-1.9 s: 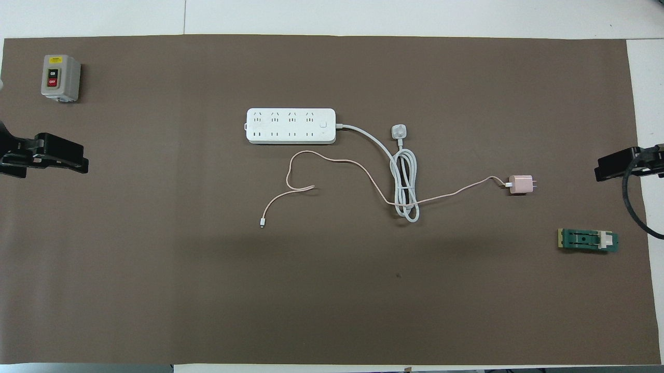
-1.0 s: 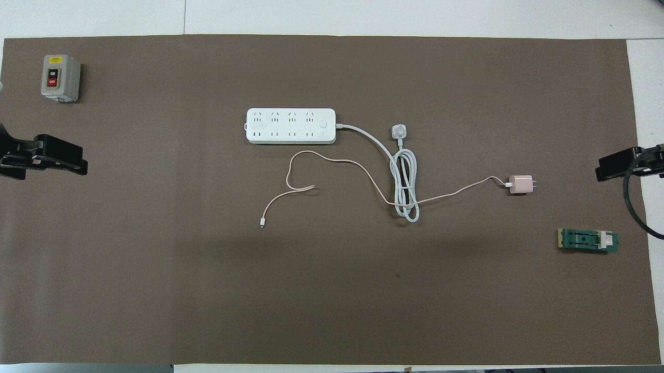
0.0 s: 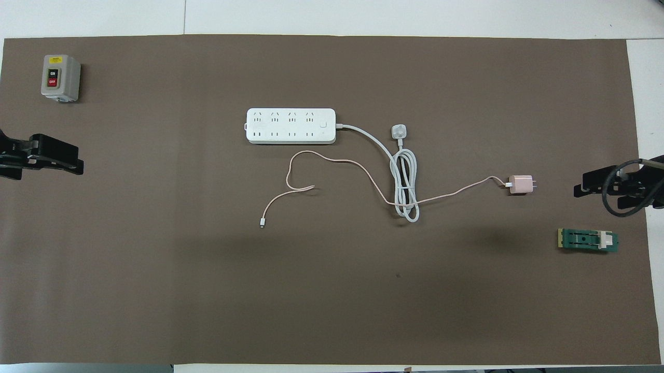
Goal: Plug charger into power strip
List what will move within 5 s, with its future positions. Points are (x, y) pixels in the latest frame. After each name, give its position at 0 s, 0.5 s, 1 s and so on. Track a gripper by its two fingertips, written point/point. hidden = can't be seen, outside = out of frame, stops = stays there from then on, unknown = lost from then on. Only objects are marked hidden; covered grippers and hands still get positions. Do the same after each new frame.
pink charger with cable: (521, 184) (521, 184) (521, 184) (521, 184) (521, 184) (521, 184) (519, 182) (510, 177) (480, 164) (437, 153) (375, 147)
robot's left gripper: (77, 168)/(18, 174) (83, 165)/(25, 170) (122, 157)/(71, 160) (166, 141)/(131, 146) (204, 109)/(191, 125) (226, 86)/(227, 108) (263, 88)/(268, 109) (290, 109)/(294, 130) (308, 115)/(312, 134) stops
robot's right gripper: (620, 202)/(578, 191) (589, 215)/(558, 192) (562, 217)/(543, 180) (547, 208)/(538, 171) (534, 202)/(528, 166) (526, 196)/(521, 162) (520, 195)/(516, 169) (517, 189)/(515, 169) (496, 175)/(493, 155) (438, 166)/(433, 143) (374, 160)/(372, 137)

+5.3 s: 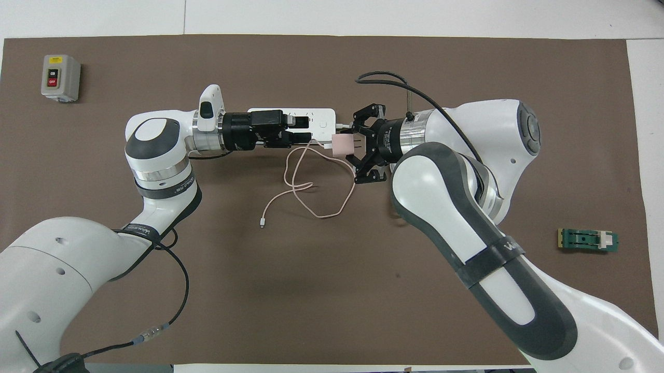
pink charger with cable: (343, 145) (328, 139) (313, 133) (312, 132) (311, 131) (309, 130) (294, 119) (258, 100) (192, 109) (113, 126) (83, 132)
robot's left gripper: (307, 121)/(310, 135) (305, 124)/(308, 138) (304, 130)/(307, 142) (304, 129)/(307, 142) (310, 131)/(312, 138) (311, 133)/(312, 137) (298, 124)/(300, 127) (258, 98)/(256, 103) (203, 109)/(195, 115) (111, 133)/(97, 136) (84, 132)/(69, 139)
robot's right gripper: (344, 157)/(344, 134) (319, 157)/(318, 133) (314, 145)/(314, 121) (314, 145)/(313, 121) (313, 145)/(313, 121) (312, 144)/(312, 119) (323, 150)/(324, 106) (364, 139)/(364, 95) (437, 150)/(422, 107) (509, 162)/(474, 133) (587, 151)/(538, 147)

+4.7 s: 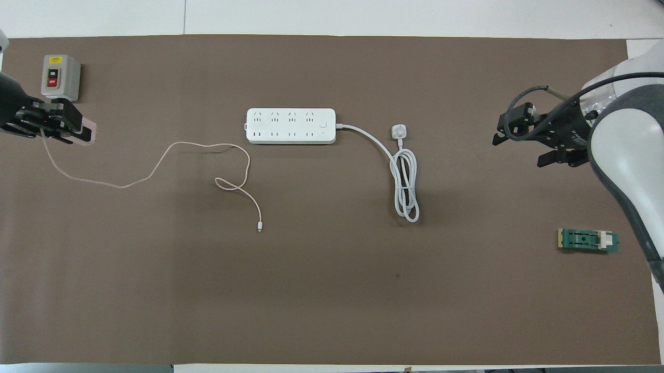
pink charger with cable: (84, 131) (83, 133) (103, 112) (169, 109) (226, 113) (256, 122) stops
robot's left gripper: (85, 136)/(70, 138) (88, 131)/(73, 140) (112, 107)/(101, 120) (174, 95)/(170, 111) (234, 104)/(234, 119) (261, 117)/(261, 130) stops
robot's right gripper: (539, 160)/(498, 141) (608, 154)/(557, 158) (639, 172)/(585, 183) stops

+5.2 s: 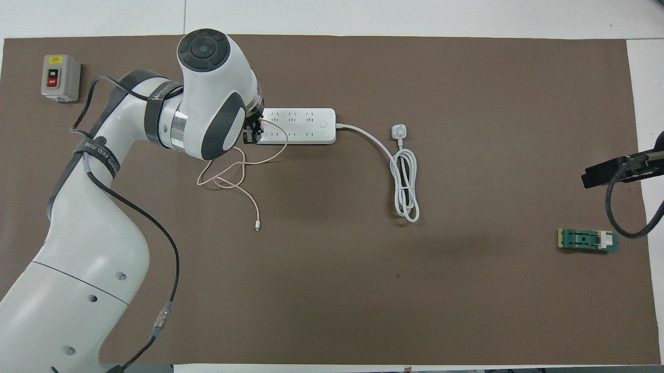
robot's left gripper: (258, 117)/(259, 130) (258, 119)/(259, 131) (258, 121)/(258, 133) (258, 121)/(258, 134) (258, 122)/(258, 134) (260, 126)/(260, 138) (260, 126)/(260, 138) (260, 126)/(260, 138) (248, 105)/(248, 140) (208, 89)/(201, 131) (103, 91)/(74, 131)

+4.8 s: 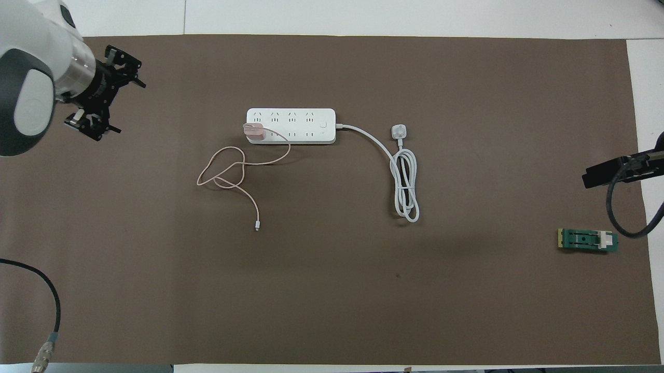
robot's left gripper: (140, 86)/(119, 128) (40, 107)/outside (21, 126)/outside (75, 139)/(17, 148) (88, 174)/(30, 179) (87, 178)/(30, 184) (87, 177)/(30, 184) (87, 177)/(30, 185) stops

